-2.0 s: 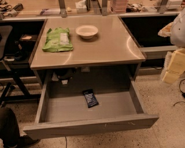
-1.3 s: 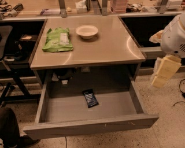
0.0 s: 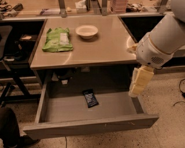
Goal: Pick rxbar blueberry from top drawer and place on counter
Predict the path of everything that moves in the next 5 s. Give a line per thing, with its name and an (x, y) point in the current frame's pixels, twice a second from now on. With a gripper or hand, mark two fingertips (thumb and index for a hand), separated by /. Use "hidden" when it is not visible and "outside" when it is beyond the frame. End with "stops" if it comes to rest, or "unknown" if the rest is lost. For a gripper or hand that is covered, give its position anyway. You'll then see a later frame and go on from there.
robot gripper with yellow fingers: (132, 96)/(127, 50) (118, 98)/(112, 54) (106, 99)/(99, 58) (105, 100)/(98, 60) (103, 101)/(97, 64) (101, 103)/(95, 67) (99, 104)/(94, 71) (98, 105)/(93, 73) (96, 107)/(90, 77) (93, 109)/(87, 80) (90, 109)/(84, 81)
human hand: outside outside outside outside outside (4, 106)/(1, 110) outside outside outside (1, 105)/(0, 111) (3, 101)/(1, 106)

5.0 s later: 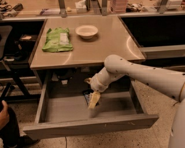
dark blue rxbar blueberry: (90, 98) (90, 98) (90, 98) (90, 98) (90, 98) (90, 97) (90, 97) (91, 99) (92, 101) (93, 108) (93, 108)
robot gripper with yellow fingers: (90, 109)/(84, 81) (90, 109)/(84, 81) (92, 110)/(84, 83) (92, 110)/(85, 85) (90, 108)/(84, 87) (88, 106)/(84, 89) (88, 105)/(83, 90) (89, 106)/(85, 92) (90, 107)/(86, 94) (89, 101)/(88, 98) (90, 100)/(89, 98)
human hand: (3, 101)/(1, 106) (7, 103)/(3, 108) (12, 106)/(6, 110) (8, 111)/(3, 114) outside outside outside outside outside outside outside

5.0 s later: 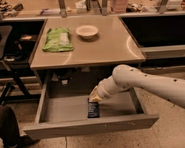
robot gripper with yellow fingers: (90, 100)/(89, 98) (90, 100)/(89, 98) (90, 101)/(90, 98) (91, 109)/(92, 91) (92, 117)/(94, 84) (92, 119)/(94, 86) (93, 120)/(95, 88) (93, 120)/(95, 91) (92, 119)/(94, 93) (91, 117)/(92, 95) (90, 116)/(92, 95)

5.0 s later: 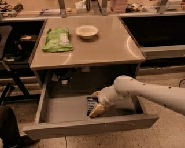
dark blue rxbar blueberry: (93, 107) (93, 107) (93, 107) (94, 106) (95, 103) (95, 98) (96, 94) (100, 89) (104, 84) (108, 75) (111, 66)
robot gripper with yellow fingers: (90, 116)/(92, 95) (90, 115)/(91, 97) (90, 113)/(91, 99) (91, 112)/(93, 97) (92, 109)/(93, 95) (92, 103)/(93, 90) (93, 99)/(95, 85) (97, 94)/(99, 81) (101, 89)/(104, 75) (104, 81)/(107, 66) (107, 72)/(111, 58)

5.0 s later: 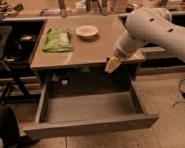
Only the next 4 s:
dark blue rxbar blueberry: (111, 66) (109, 59) (107, 53) (104, 50) (101, 50) (98, 51) (95, 51) (95, 51) (95, 49)
robot gripper with yellow fingers: (107, 72)/(111, 58) (106, 64)/(109, 51) (104, 57)/(108, 45) (101, 54)/(104, 43) (98, 54)/(101, 43) (95, 55)/(98, 44) (92, 56)/(95, 45) (93, 57)/(96, 42) (93, 59)/(97, 34)

